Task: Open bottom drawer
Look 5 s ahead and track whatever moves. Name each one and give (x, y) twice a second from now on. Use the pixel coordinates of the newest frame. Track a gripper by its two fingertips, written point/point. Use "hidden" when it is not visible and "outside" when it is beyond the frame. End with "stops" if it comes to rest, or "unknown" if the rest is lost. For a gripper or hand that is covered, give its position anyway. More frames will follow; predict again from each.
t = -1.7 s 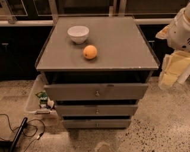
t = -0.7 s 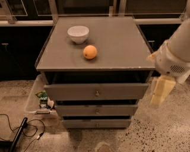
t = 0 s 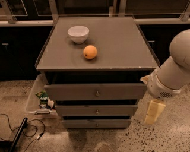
robot gripper with yellow fingers: (141, 79)/(148, 124) (138, 93)/(142, 133) (136, 102)/(138, 139) (133, 105)/(135, 140) (132, 106)/(134, 140) (129, 109)/(130, 142) (125, 112)/(126, 144) (123, 113)/(124, 144) (122, 113)/(123, 144) (121, 113)/(121, 143) (121, 114)/(122, 142)

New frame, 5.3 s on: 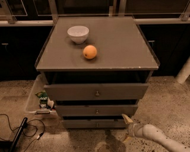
robot gripper with yellow fingers: (122, 114)/(123, 142) (121, 116)/(122, 144) (121, 118)/(122, 145) (120, 118)/(121, 144) (118, 117)/(119, 141) (117, 117)/(118, 140) (116, 117)/(116, 139) (115, 117)/(114, 134) (114, 120)/(113, 129) (114, 123)/(114, 132) (114, 123)/(114, 133)

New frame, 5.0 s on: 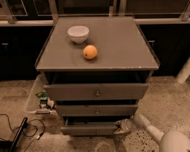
grey wooden drawer with knob: (96, 126) (96, 126) (96, 128) (96, 129) (96, 130) (96, 130) (96, 131) (96, 132) stops
robot gripper with yellow fingers: (114, 123)/(114, 133) (115, 121)/(117, 140) (117, 125)/(118, 139) (118, 128)/(118, 137) (118, 130)/(118, 139) (118, 131)/(119, 141) (119, 132)/(120, 146) (119, 134)/(119, 143) (120, 136)/(120, 145) (121, 137)/(121, 145) (121, 137)/(121, 145)

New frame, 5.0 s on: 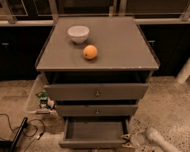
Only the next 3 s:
robot gripper with yellow fingers: (121, 137)/(121, 145) (122, 138)/(124, 151) (123, 141)/(123, 150) (124, 142)/(124, 151) (124, 142)/(124, 151) (124, 141)/(125, 151) (124, 137)/(128, 151)

